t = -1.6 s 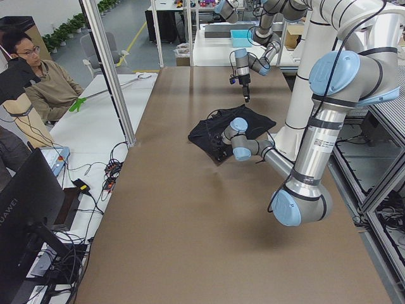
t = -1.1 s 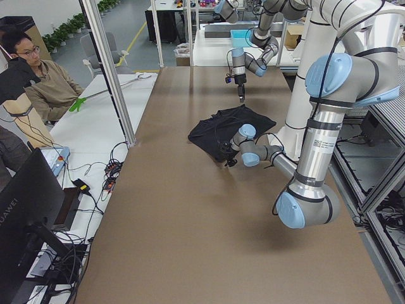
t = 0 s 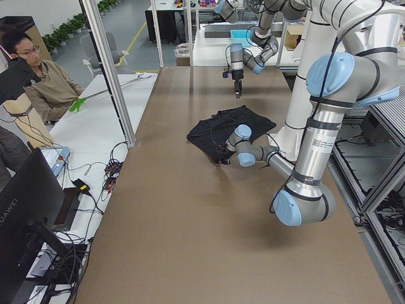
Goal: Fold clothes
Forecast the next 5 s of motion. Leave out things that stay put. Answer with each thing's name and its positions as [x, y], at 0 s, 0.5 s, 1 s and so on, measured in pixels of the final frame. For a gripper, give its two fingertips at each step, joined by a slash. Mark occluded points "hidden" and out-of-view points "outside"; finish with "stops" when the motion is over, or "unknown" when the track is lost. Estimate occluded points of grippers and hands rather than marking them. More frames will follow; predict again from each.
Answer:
black T-shirt: [228, 132] [222, 137] [215, 142] [208, 144] [202, 145] stops
left gripper: [216, 163]/[218, 161] [197, 163]/[200, 162] [179, 164]/[181, 162] [166, 158]/[169, 156] [156, 154]/[158, 152] [157, 159]/[160, 157] [159, 163]/[162, 161] [162, 165]/[165, 163] [165, 167]/[168, 165] stops
right gripper: [237, 98]/[240, 98] [234, 97]/[238, 97] [232, 96]/[235, 96] [228, 98]/[232, 98] [226, 103]/[229, 102] [231, 118]/[235, 117] [235, 130]/[239, 129] [237, 131]/[240, 130] [238, 132]/[242, 132] stops

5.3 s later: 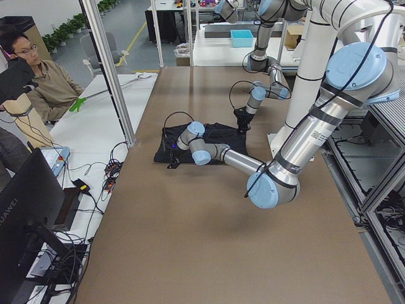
black T-shirt: [202, 145] [206, 143] [210, 141] stops
right gripper: [239, 134]/[242, 133] [242, 129]/[245, 129] [246, 125]/[248, 124] [240, 124]/[243, 123] [230, 125]/[233, 124] [215, 125]/[219, 124] [202, 124]/[205, 123] [205, 123]/[208, 123] [210, 122]/[213, 123] [226, 125]/[229, 126] [242, 127]/[246, 128]

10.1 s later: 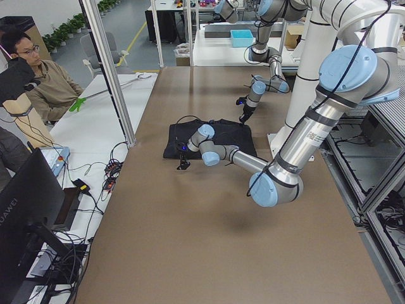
black T-shirt: [210, 140] [211, 140] [212, 139] [213, 139] [213, 139] [213, 139] [211, 139] [204, 139] [197, 138] [190, 138] [186, 138]
left gripper: [177, 170]/[179, 168] [194, 166]/[197, 163] [212, 162]/[215, 159] [232, 161]/[235, 159] [253, 162]/[255, 160] [255, 159]/[257, 157] [250, 154]/[251, 153] [225, 146]/[227, 145] [201, 138]/[203, 137] [180, 142]/[182, 141] [167, 151]/[170, 149]
right gripper: [240, 124]/[242, 125] [242, 121]/[244, 122] [243, 118]/[245, 118] [244, 117]/[246, 118] [244, 118]/[246, 118] [244, 118]/[246, 118] [240, 117]/[242, 117] [224, 112]/[226, 112] [208, 107]/[210, 108] [190, 109]/[192, 110] [176, 113]/[179, 113]

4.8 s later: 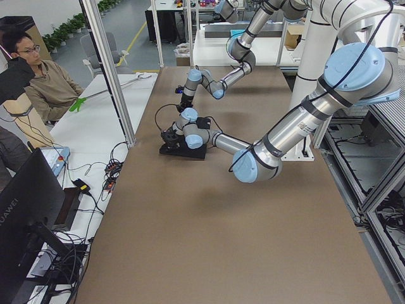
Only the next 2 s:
left gripper: [168, 149]/[170, 148] [167, 153]/[170, 151] [162, 159]/[166, 157] [151, 195]/[155, 195] [139, 237]/[143, 239]
right gripper: [178, 113]/[180, 113] [173, 113]/[176, 113] [175, 109]/[178, 109] [176, 89]/[179, 89] [175, 66]/[179, 66]

